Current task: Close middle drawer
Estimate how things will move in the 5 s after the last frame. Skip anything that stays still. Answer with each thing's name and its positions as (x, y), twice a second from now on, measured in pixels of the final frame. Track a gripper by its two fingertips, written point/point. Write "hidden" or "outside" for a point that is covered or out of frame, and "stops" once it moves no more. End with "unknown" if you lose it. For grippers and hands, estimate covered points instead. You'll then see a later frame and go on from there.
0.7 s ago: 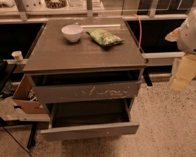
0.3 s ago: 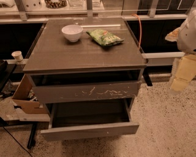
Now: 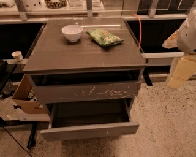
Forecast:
robot gripper: (163, 46)/(169, 89) (159, 62)/(161, 80) (151, 83)/(151, 91) (139, 106)/(140, 111) (135, 117)/(136, 121) (133, 123)/(134, 126) (132, 128)/(133, 131) (131, 129)/(132, 132) (130, 130)/(131, 133) (129, 133)/(130, 135) (126, 134)/(127, 137)

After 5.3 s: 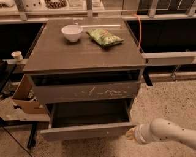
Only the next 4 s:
gray drawer: (90, 118) (90, 118) (90, 118) (90, 117) (90, 114) (89, 111) (89, 107) (89, 103) (89, 102)
robot gripper: (126, 135)/(126, 138) (120, 135)/(120, 138) (115, 133)/(116, 136) (113, 131)/(114, 133) (112, 127)/(112, 130) (111, 123)/(111, 126) (110, 119)/(110, 121) (108, 114)/(108, 117) (107, 114)/(107, 116)

